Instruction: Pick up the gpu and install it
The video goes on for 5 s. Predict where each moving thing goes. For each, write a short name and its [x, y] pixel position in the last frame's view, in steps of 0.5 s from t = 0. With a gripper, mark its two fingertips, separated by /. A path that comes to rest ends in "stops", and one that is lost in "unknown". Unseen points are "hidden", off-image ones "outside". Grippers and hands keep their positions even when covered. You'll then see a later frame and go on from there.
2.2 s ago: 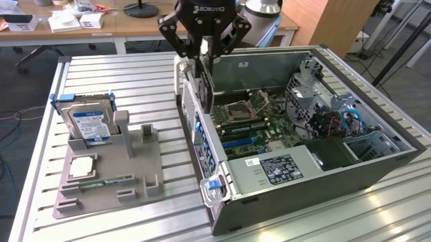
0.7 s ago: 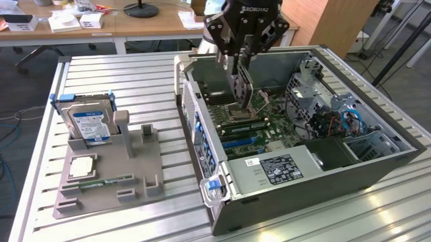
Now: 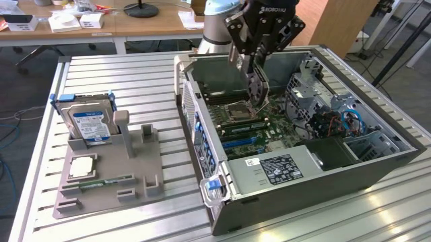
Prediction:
graphics card: [254, 71] [262, 69] [269, 68] [275, 68] [281, 68] stops
gripper: [262, 72]/[254, 72] [272, 71]/[264, 72] [280, 70]/[272, 71] [287, 70]/[279, 70] [293, 69]/[286, 70] [296, 69]/[289, 70] stops

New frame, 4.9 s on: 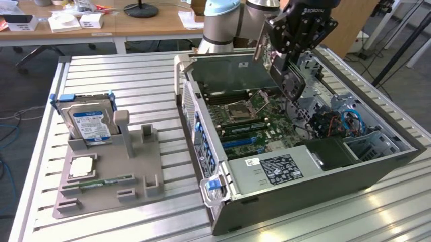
graphics card: [283, 68] [281, 68] [280, 68] [279, 69] [278, 69] [277, 69] [276, 69] stops

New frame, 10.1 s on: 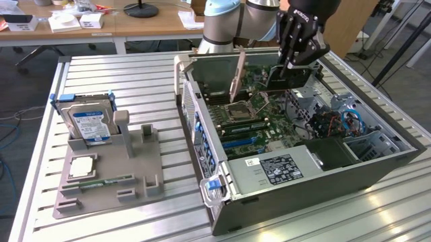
graphics card: [272, 77] [272, 77] [273, 78] [272, 79] [270, 81] [268, 83] [267, 87] [265, 91] [264, 95] [262, 99] [261, 103]
gripper: [289, 73]/[293, 78] [289, 74]/[293, 79] [289, 74]/[293, 79] [288, 74]/[292, 80] [286, 75]/[290, 81] [285, 78]/[289, 83] [284, 82]/[287, 87] [282, 85]/[286, 90] [281, 89]/[284, 94] [279, 92]/[283, 97] [277, 98]/[280, 103]

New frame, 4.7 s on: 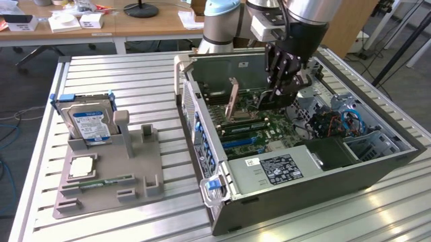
graphics card: [261, 101] [260, 104] [259, 107] [258, 110] [257, 112] [256, 115] [256, 115] stops
gripper: [278, 95]/[281, 101] [276, 99]/[280, 104] [275, 102]/[278, 107] [274, 105]/[277, 110] [273, 107]/[276, 113] [272, 110]/[275, 115] [271, 112]/[274, 117] stops

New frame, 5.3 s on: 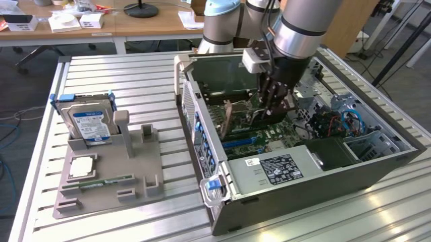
graphics card: [254, 118] [253, 119] [251, 120] [250, 121] [249, 122] [248, 123] [248, 124] [247, 125] stops
gripper: [269, 114]/[272, 119] [268, 114]/[271, 119] [266, 115]/[269, 120] [265, 116]/[268, 121] [264, 118]/[266, 123] [263, 120]/[266, 125] [262, 121]/[265, 126] stops

